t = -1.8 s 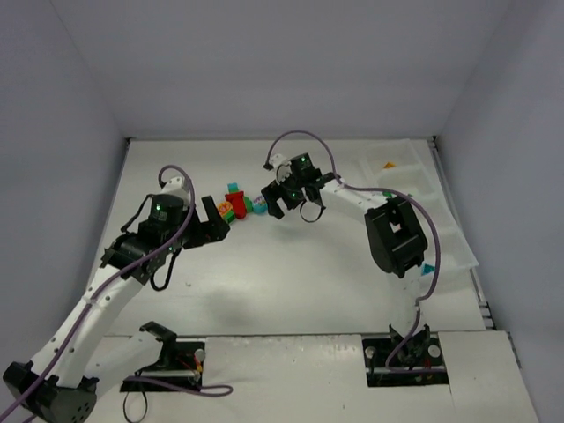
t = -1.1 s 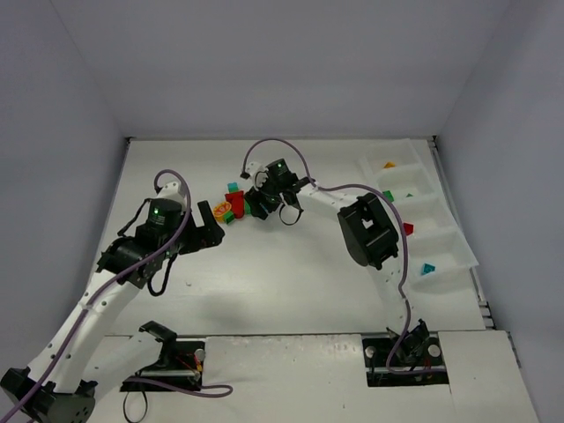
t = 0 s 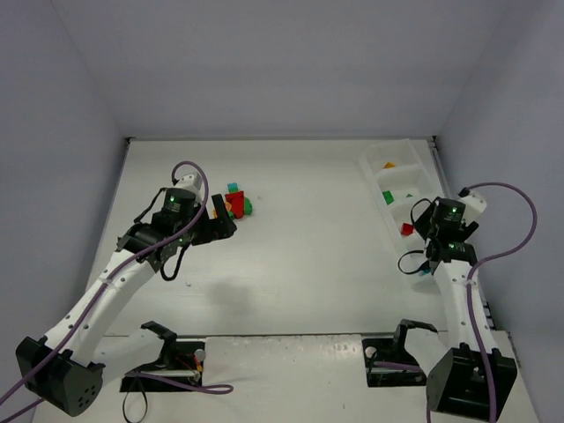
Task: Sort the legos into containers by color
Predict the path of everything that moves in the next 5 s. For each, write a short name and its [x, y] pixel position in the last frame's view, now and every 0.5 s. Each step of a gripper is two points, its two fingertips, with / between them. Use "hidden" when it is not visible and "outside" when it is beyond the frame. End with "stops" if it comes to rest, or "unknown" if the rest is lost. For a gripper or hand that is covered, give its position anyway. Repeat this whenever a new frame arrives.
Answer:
orange round lego: [223, 211] [223, 211] [223, 211] [223, 211] [223, 211] [224, 211] [229, 221] [235, 231] stops
green square lego: [228, 217] [228, 217] hidden hidden [228, 217] [230, 219] [236, 223] [242, 227] stops
robot's left gripper: [208, 233]/[235, 227] [207, 232]/[234, 226] [210, 232]/[237, 226] [209, 222]/[236, 217] [210, 203]/[230, 202] [222, 208]/[231, 207] [232, 235]/[240, 233] [226, 237]/[239, 232] [217, 227]/[239, 226] [225, 225]/[242, 238] [233, 225]/[247, 240]
robot's right gripper: [425, 223]/[441, 235] [430, 235]/[444, 251] [409, 218]/[430, 233] [326, 197]/[346, 196] [313, 213]/[332, 209] [314, 223]/[332, 218] [302, 231]/[320, 223] [278, 233]/[290, 220] [279, 241]/[291, 227] [285, 245]/[297, 230] [291, 247]/[304, 233]

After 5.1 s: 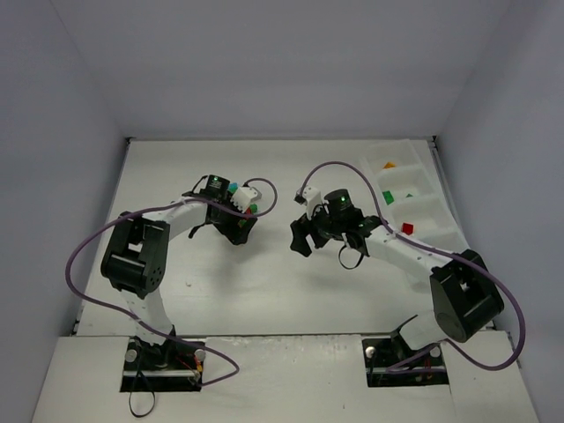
orange round lego: [235, 232] [237, 227] [243, 215] [249, 222] [249, 223] [251, 224] [253, 225] [254, 227] [256, 225] stops
green square lego: [243, 227] [245, 225] [252, 215] [259, 221] [260, 222] [263, 218] [268, 213] [330, 195] [392, 187] [393, 189] hidden
robot's left gripper: [233, 226]/[247, 241] [235, 229]/[245, 239] [243, 215]/[253, 227] [250, 219]/[260, 233] [250, 218]/[261, 232] [252, 217]/[262, 232] [251, 216]/[261, 231] [250, 221]/[260, 235] [255, 219]/[266, 233] stops
robot's right gripper: [291, 247]/[304, 233] [293, 246]/[306, 232] [283, 227]/[295, 219] [264, 209]/[273, 205] [259, 215]/[270, 211] [255, 224]/[264, 221] [258, 222]/[262, 221] [322, 191]/[328, 191] [398, 186]/[405, 188] [379, 170]/[399, 176] [286, 200]/[299, 197]

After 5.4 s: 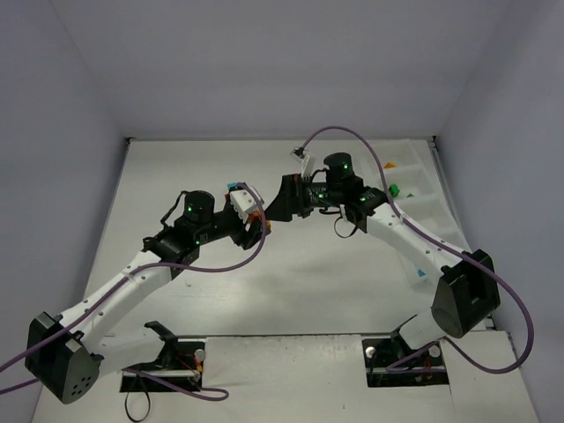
orange round lego: [262, 223] [261, 222] [297, 194] [357, 163] [379, 160] stops
robot's left gripper: [259, 213]/[270, 227] [259, 214]/[270, 228] [250, 207]/[268, 227] [236, 216]/[259, 227] [231, 223]/[255, 232] [228, 210]/[253, 213] [232, 201]/[256, 200] [232, 203]/[250, 212] [237, 212]/[253, 223] [238, 205]/[252, 217] [242, 211]/[251, 220]
robot's right gripper: [262, 218]/[273, 213] [254, 225]/[259, 223] [271, 210]/[276, 209] [363, 147]/[370, 148] [371, 153]/[386, 156] [367, 141]/[387, 144] [345, 176]/[364, 177] [345, 190]/[364, 189] [346, 196]/[365, 195] [345, 198]/[364, 197] [340, 202]/[357, 200]

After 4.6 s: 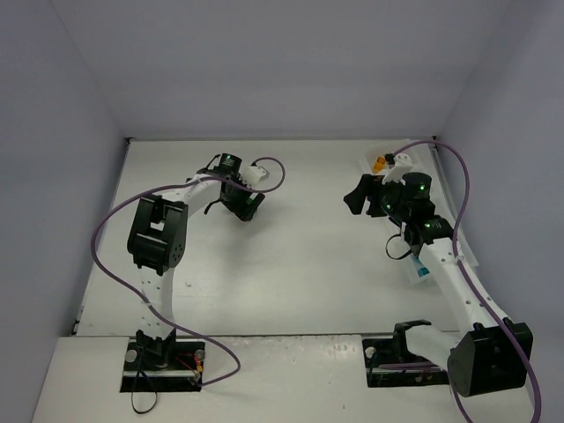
red oval lego: hidden [243, 216] [264, 201] [268, 206] [271, 209] [269, 219] [265, 222] [267, 222] [269, 220] [269, 216] [272, 214]
green sloped lego: [252, 206] [251, 217] [274, 199] [277, 202] [282, 205] [347, 182] [406, 185] [406, 190] hidden hidden [406, 190]
robot's left gripper: [238, 205]/[252, 218] [241, 214]/[250, 223] [262, 197]/[272, 209] [269, 204]/[278, 217] [271, 207]/[280, 220] [267, 216]/[276, 229] [264, 219]/[274, 231] [265, 220]/[274, 232] [268, 215]/[277, 228] [269, 211]/[278, 224] [265, 207]/[280, 226]
robot's right gripper: [345, 198]/[364, 197] [338, 203]/[354, 201] [301, 207]/[315, 205] [277, 207]/[290, 206] [277, 204]/[281, 204] [340, 179]/[347, 180] [408, 175]/[414, 178] [385, 167]/[406, 176] [290, 194]/[304, 192] [263, 216]/[275, 212] [266, 215]/[270, 214]

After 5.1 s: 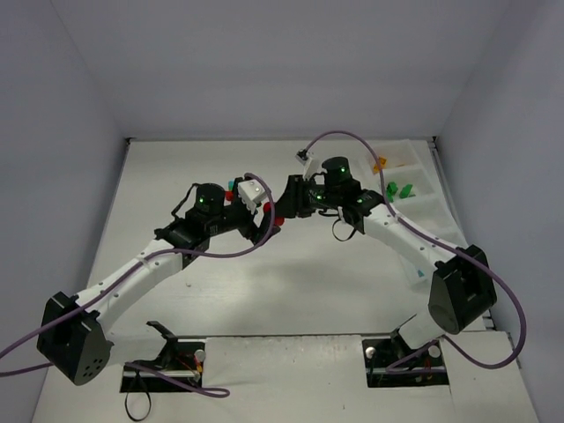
red oval lego: [273, 214] [406, 190] [431, 206] [420, 224] [420, 226] [420, 226] [420, 226] [420, 226] hidden hidden [420, 226]
red curved lego: [234, 195] hidden [234, 195] [234, 195] [234, 195] [234, 195] [232, 194] [230, 193] hidden [253, 216] [254, 222]
green square lego: [234, 189] hidden hidden [234, 189] hidden hidden hidden hidden hidden [257, 210] [259, 216]
teal square lego: [234, 184] hidden hidden [234, 184] hidden hidden hidden hidden hidden [262, 205] [264, 213]
robot's left gripper: [264, 205]/[280, 226] [247, 210]/[270, 224] [231, 215]/[255, 223] [226, 204]/[251, 206] [227, 194]/[251, 190] [216, 200]/[240, 196] [221, 197]/[244, 194] [228, 194]/[242, 192] [234, 198]/[249, 202] [249, 208]/[259, 221] [254, 214]/[262, 229]
robot's right gripper: [270, 213]/[274, 212] [404, 181]/[411, 184] [432, 196]/[441, 204] [415, 192]/[430, 204] [381, 185]/[397, 193] [374, 194]/[389, 201] [371, 196]/[386, 203] [370, 197]/[385, 203] [342, 197]/[352, 199] [293, 195]/[302, 195] [267, 214]/[277, 212]

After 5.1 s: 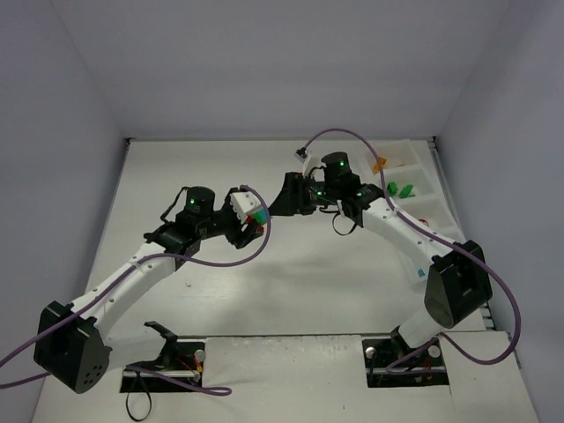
red curved lego: [255, 224] [255, 226] [253, 226] [278, 201] [273, 198] [270, 194] [267, 197] [267, 196] [268, 191] [268, 190] [265, 203]
green square lego: [259, 218] [259, 220] [257, 219] [283, 197] [278, 194] [275, 190] [273, 192] [273, 191] [274, 187] [276, 189] [273, 202]
teal square lego: [264, 214] [265, 216] [264, 215] [289, 193] [284, 190] [281, 186] [279, 187] [279, 186] [281, 184] [289, 188] [366, 195]
robot's left gripper: [253, 214]/[262, 229] [254, 215]/[262, 231] [249, 214]/[262, 235] [237, 199]/[254, 208] [263, 189]/[269, 192] [269, 186]/[272, 191] [274, 185]/[276, 187] [275, 187]/[277, 189] [275, 191]/[278, 192] [276, 190]/[277, 190] [275, 201]/[276, 202]
robot's right gripper: [267, 213]/[276, 212] [261, 220]/[269, 219] [262, 220]/[266, 219] [289, 198]/[293, 197] [284, 195]/[287, 195] [281, 191]/[283, 190] [278, 193]/[280, 192] [278, 193]/[280, 192] [279, 190]/[282, 188] [286, 193]/[288, 191] [338, 192]/[344, 192]

